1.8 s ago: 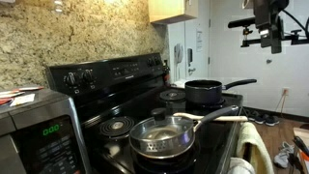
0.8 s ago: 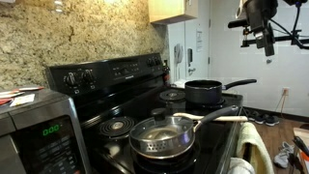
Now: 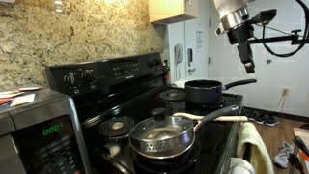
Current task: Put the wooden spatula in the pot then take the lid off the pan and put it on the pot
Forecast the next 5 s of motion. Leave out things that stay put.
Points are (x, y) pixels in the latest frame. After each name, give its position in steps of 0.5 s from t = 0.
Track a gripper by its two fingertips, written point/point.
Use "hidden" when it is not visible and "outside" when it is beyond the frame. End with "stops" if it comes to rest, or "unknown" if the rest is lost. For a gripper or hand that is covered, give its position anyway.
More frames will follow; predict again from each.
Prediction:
gripper: (252, 68)/(251, 73) (255, 88)/(253, 94) (252, 92)/(250, 97) (245, 105)/(252, 112) (237, 110)/(245, 118) (233, 112)/(240, 121) (234, 111)/(240, 119) (234, 111)/(241, 119) (237, 113)/(246, 122) (240, 115)/(245, 121) (242, 116)/(245, 119)

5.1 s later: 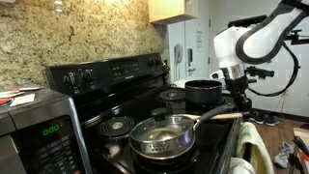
wooden spatula: (209, 117) (209, 101) (210, 85) (212, 82) (215, 80) (218, 78) (220, 81) (220, 84) (214, 79) (217, 82) (217, 85)
gripper: (243, 115)/(246, 118) (245, 97)/(247, 100) (245, 87)/(245, 88) (238, 73)/(239, 72) (242, 76)/(241, 75) (250, 78)/(248, 77) (252, 81)/(248, 80) (249, 83)/(244, 82) (240, 77)/(235, 76) (244, 75)/(239, 76) (244, 77)/(239, 77)

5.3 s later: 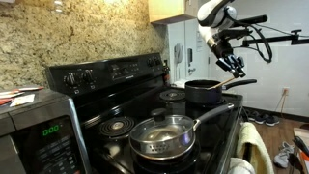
gripper: (244, 77)/(239, 77) (245, 75)/(234, 77) (242, 74)/(228, 75) (246, 73)/(235, 74) (228, 70)/(218, 72) (216, 73)/(211, 76) (213, 81)/(215, 86) (202, 84)/(204, 90) (177, 99)/(180, 108) (160, 105)/(169, 113) (153, 108)/(165, 115)

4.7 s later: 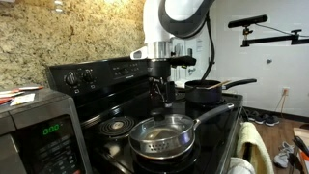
glass lid with black knob: (161, 132) (161, 132) (161, 132) (161, 130) (158, 123) (155, 116) (155, 106) (155, 95) (162, 87) (175, 81) (187, 74)
gripper: (156, 106)/(167, 114) (154, 109)/(166, 116) (159, 113)/(166, 118) (158, 113)/(166, 117) (155, 107)/(161, 110) (151, 102)/(156, 105) (147, 94)/(151, 96) (151, 87)/(153, 89) (161, 72)/(162, 74) (173, 63)/(174, 65) (189, 66)/(189, 67)

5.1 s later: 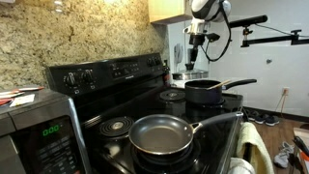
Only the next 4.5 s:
glass lid with black knob: (190, 74) (200, 77) (205, 80) (207, 79) (206, 79) (205, 80) (203, 81) (203, 81) (201, 81) (200, 82)
gripper: (191, 67)/(191, 68) (202, 70)/(201, 71) (206, 72)/(206, 74) (208, 71)/(208, 73) (207, 71)/(208, 73) (205, 72)/(206, 74) (202, 71)/(203, 74) (199, 70)/(201, 73) (189, 73)/(195, 73) (187, 71)/(196, 68)

